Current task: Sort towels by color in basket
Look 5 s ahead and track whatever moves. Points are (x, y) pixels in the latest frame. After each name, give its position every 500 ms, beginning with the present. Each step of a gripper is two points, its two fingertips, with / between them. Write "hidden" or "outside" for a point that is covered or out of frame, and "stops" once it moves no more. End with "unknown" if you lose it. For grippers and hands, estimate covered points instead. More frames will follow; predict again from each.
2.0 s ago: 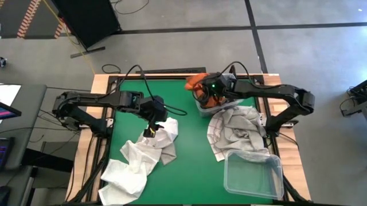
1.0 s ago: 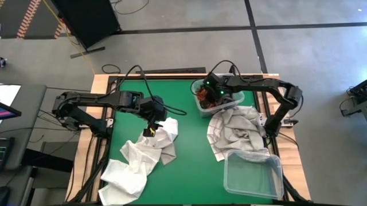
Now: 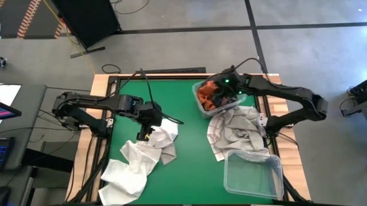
small white towel: (164, 132) (164, 132) (164, 132) (165, 128) (167, 126) (176, 129) (178, 131) (174, 131) (170, 133) (170, 138) (169, 140)
robot's left gripper: (156, 122)/(154, 130) (151, 132)/(149, 140) (157, 134)/(155, 143) (161, 129)/(159, 141) (162, 128)/(161, 132) (170, 128)/(170, 128) (176, 135)/(176, 135) (177, 137)/(177, 137) stops
robot's right gripper: (208, 97)/(212, 92) (209, 101)/(212, 94) (204, 121)/(205, 112) (197, 127)/(198, 118) (193, 130)/(195, 121) (192, 138)/(192, 128) (182, 144)/(181, 134) (176, 143)/(175, 131) (173, 143)/(172, 129) (166, 141)/(165, 128) (166, 135)/(166, 132)

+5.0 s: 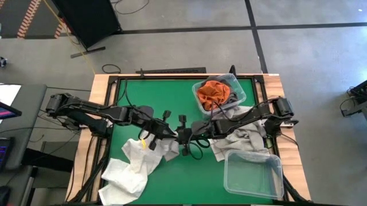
small white towel: (169, 140) (175, 129) (220, 137) (253, 153) (251, 173) (242, 176) (241, 175) stops
robot's left gripper: (178, 139)/(177, 140) (169, 135)/(165, 142) (155, 134)/(152, 142) (157, 137)/(154, 144) (158, 137)/(155, 145) (158, 137)/(154, 145) (157, 137)/(153, 144) (152, 137)/(148, 144) (143, 144)/(139, 151) (141, 154)/(137, 160) (143, 150)/(142, 154)
robot's right gripper: (166, 135)/(166, 132) (178, 129)/(179, 126) (223, 131)/(223, 128) (256, 150)/(256, 147) (252, 170)/(253, 167) (243, 173)/(244, 170) (240, 175)/(244, 168) (240, 174)/(244, 165) (237, 175)/(241, 166) (229, 169)/(231, 158) (220, 162)/(222, 152)

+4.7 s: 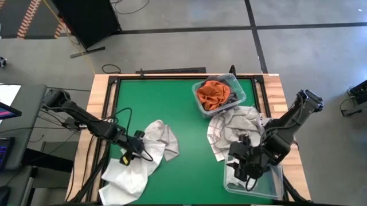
large white towel: (130, 172) (131, 171) (146, 163) (164, 149) (168, 152) (169, 151) (171, 147) (172, 144) (174, 143) (175, 150) (192, 154)
robot's left gripper: (145, 151)/(141, 158) (144, 155)/(144, 155) (155, 149)/(155, 149) (161, 133)/(161, 133) (159, 156)/(159, 156) (162, 163)/(162, 163) (170, 156)/(170, 156) (171, 156)/(171, 156) (170, 154)/(168, 156) (159, 145)/(155, 153) (158, 145)/(154, 153)
robot's right gripper: (227, 166)/(228, 155) (213, 159)/(214, 148) (189, 156)/(189, 145) (188, 155)/(189, 144) (191, 164)/(191, 153) (182, 173)/(179, 159) (179, 171)/(175, 157) (178, 160)/(177, 147) (179, 152)/(179, 151) (180, 155)/(180, 154) (198, 157)/(198, 156)

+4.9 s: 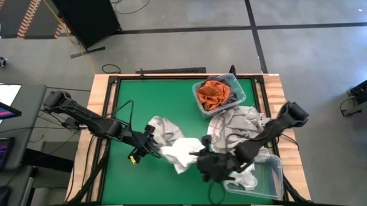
large white towel: (182, 153) (219, 157) (243, 160) (244, 165) (241, 170) (238, 169) (237, 168) stops
large clear plastic bin: (253, 174) (253, 174) (253, 174) (253, 174) (253, 174) (252, 173) (250, 172) (248, 170) stops
robot's left gripper: (158, 145)/(154, 152) (158, 146)/(154, 153) (158, 146)/(155, 153) (158, 146)/(155, 153) (158, 146)/(155, 153) (158, 146)/(154, 153) (157, 145)/(153, 153) (157, 145)/(153, 153) (157, 145)/(153, 153) (158, 140)/(155, 147) (161, 136)/(157, 146)
robot's right gripper: (189, 155)/(189, 155) (231, 163)/(231, 162) (262, 168)/(262, 167) (252, 171)/(252, 170) (242, 173)/(242, 172) (231, 174)/(231, 174) (227, 172)/(227, 171) (229, 175)/(230, 168) (233, 176)/(235, 167) (230, 175)/(231, 165) (221, 172)/(222, 161)

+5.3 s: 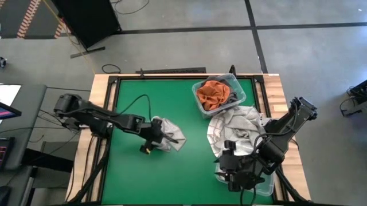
light gray towel: (167, 134) (172, 136) (177, 141) (192, 149) (204, 154) (218, 158) (225, 167) stops
robot's left gripper: (163, 135)/(158, 146) (165, 139)/(162, 145) (168, 145)/(168, 145) (185, 146)/(185, 146) (198, 146)/(198, 146) (213, 149)/(213, 149) (224, 163)/(224, 164) (226, 161)/(219, 169) stops
robot's right gripper: (215, 174)/(214, 162) (213, 172)/(212, 161) (224, 180)/(224, 168) (244, 181)/(247, 170) (248, 177)/(251, 168) (248, 178)/(252, 169) (250, 175)/(255, 166) (245, 175)/(247, 165) (227, 171)/(229, 160) (223, 184)/(224, 167) (217, 174)/(220, 159)

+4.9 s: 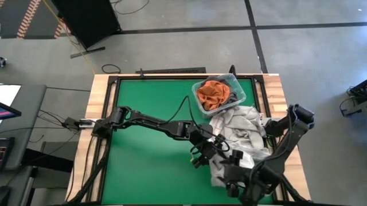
light gray towel: (224, 168) (224, 168) (226, 168) (235, 169) (243, 170) (245, 170) (245, 171) stops
robot's left gripper: (225, 160)/(217, 169) (223, 161)/(215, 170) (215, 159)/(205, 168) (184, 132)/(175, 144) (170, 130)/(162, 142) (168, 132)/(161, 143) (168, 132)/(161, 143) (168, 132)/(161, 143) (163, 135)/(157, 145) stops
robot's right gripper: (217, 177)/(219, 161) (221, 169)/(223, 160) (227, 167)/(227, 167) (248, 178)/(248, 177) (253, 179)/(253, 178) (259, 180)/(261, 176) (259, 173)/(264, 167) (237, 165)/(240, 158) (241, 169)/(245, 162) (244, 170)/(248, 165) (245, 171)/(248, 164)

